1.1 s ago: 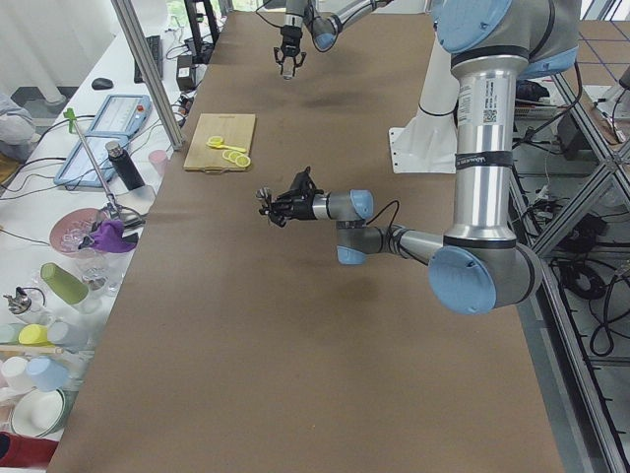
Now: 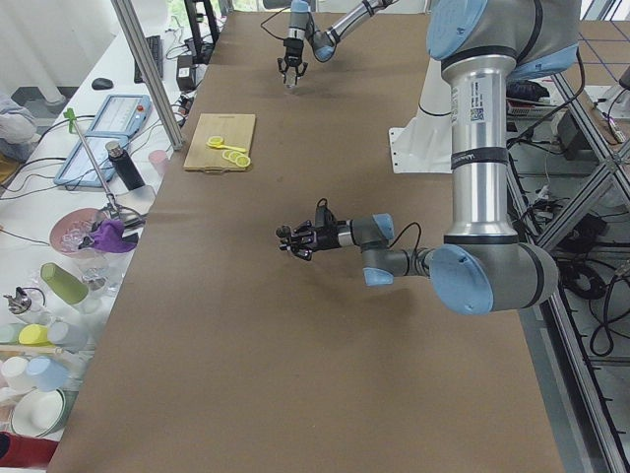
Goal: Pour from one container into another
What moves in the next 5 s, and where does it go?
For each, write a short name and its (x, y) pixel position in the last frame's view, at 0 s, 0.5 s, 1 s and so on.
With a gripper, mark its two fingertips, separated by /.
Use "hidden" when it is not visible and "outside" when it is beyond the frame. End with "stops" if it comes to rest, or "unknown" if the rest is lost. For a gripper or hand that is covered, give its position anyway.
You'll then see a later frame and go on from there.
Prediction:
steel jigger: (285, 241) (289, 244) (293, 247) (298, 249) stops
robot's left gripper: (282, 251)/(282, 246) (285, 255)/(285, 250) (288, 255)/(288, 250) (290, 255)/(290, 249) (293, 260)/(293, 243) (301, 261)/(301, 238) (309, 257)/(311, 234) (322, 242)/(325, 220) (336, 224)/(340, 202) (336, 211)/(340, 193) (324, 199)/(327, 181)
robot's right gripper: (296, 87)/(287, 86) (298, 87)/(289, 86) (300, 89)/(290, 87) (301, 89)/(291, 88) (302, 90)/(291, 88) (305, 88)/(287, 86) (300, 89)/(282, 87) (286, 89)/(268, 85) (263, 74)/(249, 67) (263, 58)/(255, 50) (276, 47)/(273, 37)

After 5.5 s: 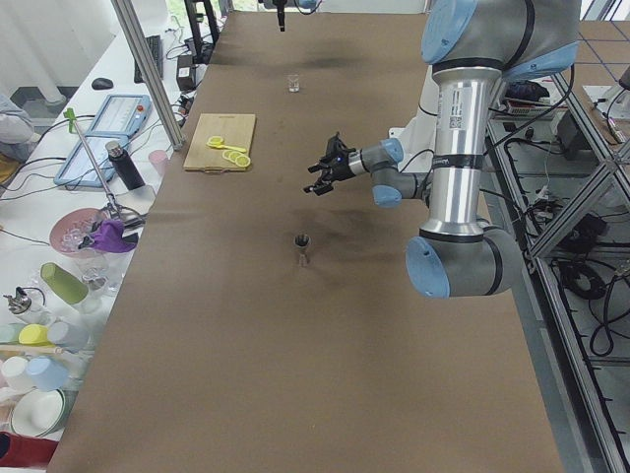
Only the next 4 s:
robot's left gripper: (298, 188)/(303, 171) (266, 187)/(275, 170) (240, 206)/(253, 188) (239, 248)/(247, 223) (261, 297)/(259, 267) (291, 343)/(289, 308) (305, 362)/(307, 324) (319, 359)/(320, 321) (340, 366)/(339, 327)
robot's right gripper: (287, 31)/(287, 20) (303, 16)/(305, 7) (310, 9)/(314, 0) stops

